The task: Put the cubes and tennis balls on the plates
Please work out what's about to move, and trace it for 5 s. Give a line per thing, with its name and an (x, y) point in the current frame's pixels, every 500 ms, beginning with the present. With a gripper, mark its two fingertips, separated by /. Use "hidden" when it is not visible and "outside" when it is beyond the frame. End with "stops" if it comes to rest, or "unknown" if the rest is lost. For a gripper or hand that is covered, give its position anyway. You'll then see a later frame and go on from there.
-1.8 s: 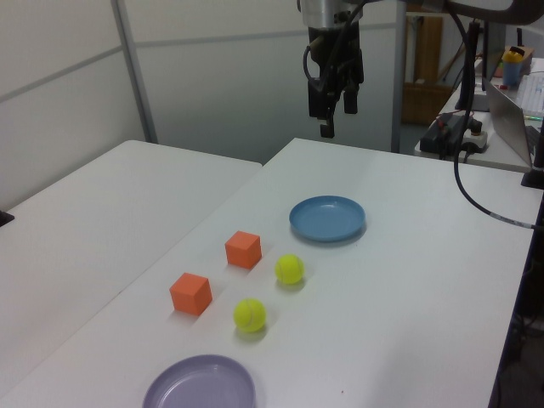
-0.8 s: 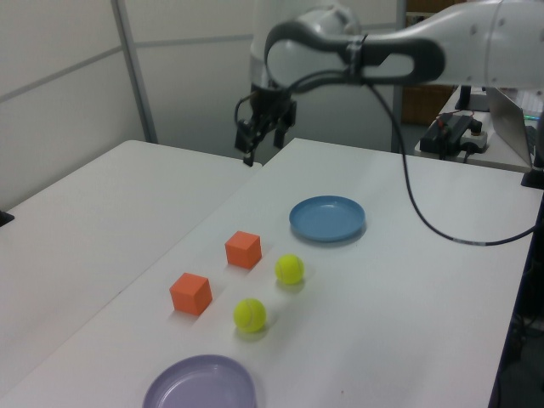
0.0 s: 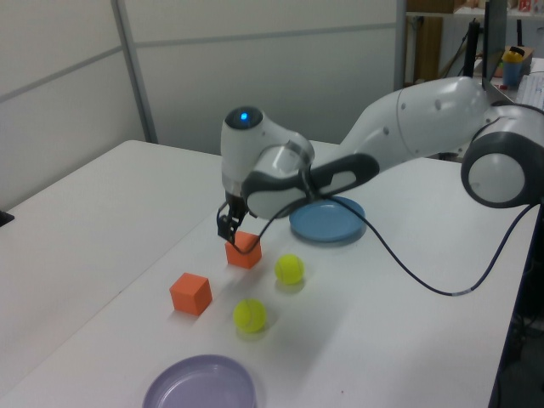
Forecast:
orange cube: (243, 250) (243, 250) (275, 214) (312, 214) (328, 215) stops
orange cube: (190, 294) (190, 294) (190, 294) (190, 294) (190, 294) (190, 294) (190, 294) (190, 295) (197, 254) (262, 204) (294, 204)
gripper: (253, 216)/(232, 240) (254, 238)/(238, 261) (277, 207)/(262, 224) (326, 192)/(309, 208) (317, 183)/(293, 204) (240, 219)/(217, 246) (205, 256)/(186, 287) (202, 283)/(189, 309) (201, 258)/(188, 279) (282, 186)/(266, 201) (301, 199)/(285, 213)

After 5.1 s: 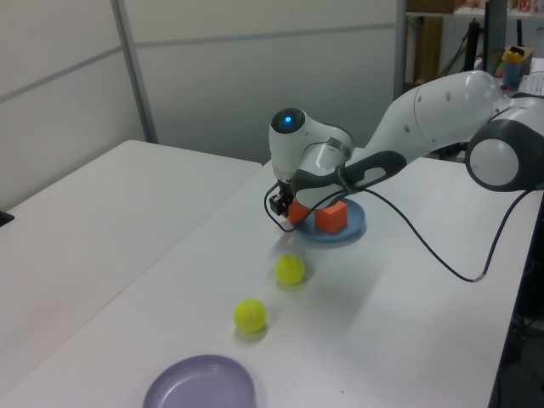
yellow tennis ball: (289, 269) (289, 269) (289, 269) (289, 269) (290, 267) (265, 263) (223, 303) (211, 356) (215, 369) stops
yellow tennis ball: (250, 315) (250, 315) (250, 315) (250, 315) (250, 315) (250, 315) (250, 315) hidden (250, 315) (257, 313) (282, 301)
gripper: (305, 197)/(286, 214) (296, 187)/(270, 207) (294, 240)/(274, 270) (302, 256)/(284, 287) (301, 255)/(286, 286) (285, 251)/(274, 273) (225, 285)/(214, 312) (214, 358)/(206, 391) (212, 337)/(196, 383) (246, 272)/(228, 308) (264, 283)/(248, 320)

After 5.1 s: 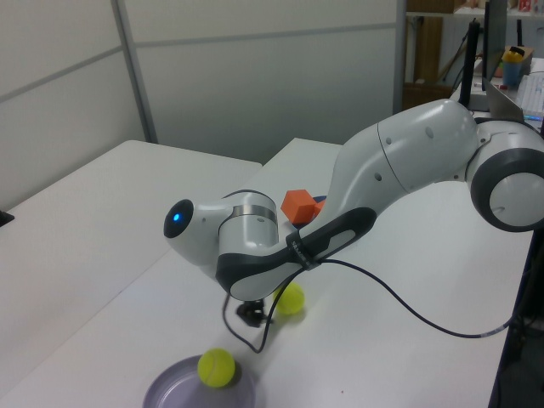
yellow tennis ball: (289, 298) (304, 289) (288, 280) (271, 275) (269, 275) (253, 264) (190, 312) (177, 382) (184, 385) (175, 384) (171, 383)
gripper: (280, 282)/(267, 320) (324, 254)/(317, 293) (326, 260)/(319, 297) (298, 263)/(289, 298) (276, 257)/(268, 289) (260, 255)/(253, 280) (192, 301)/(185, 331) (175, 364)/(170, 401) (176, 362)/outside (208, 260)/(191, 302) (298, 172)/(277, 201)

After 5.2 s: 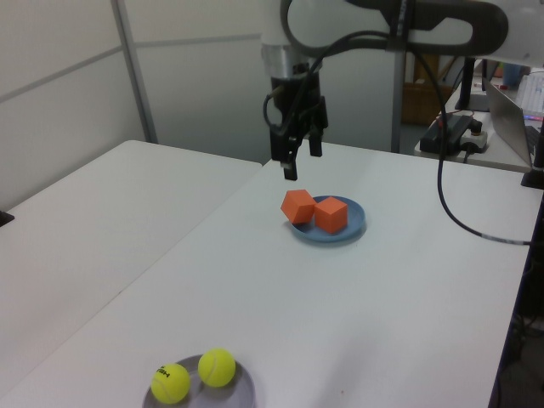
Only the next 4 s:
gripper: (316, 156)/(292, 177) (325, 151)/(301, 173) (341, 136)/(314, 157) (352, 127)/(324, 146) (360, 121)/(332, 139) (363, 119)/(334, 137) (365, 117)/(336, 135) (368, 112)/(338, 130) (368, 112)/(338, 129)

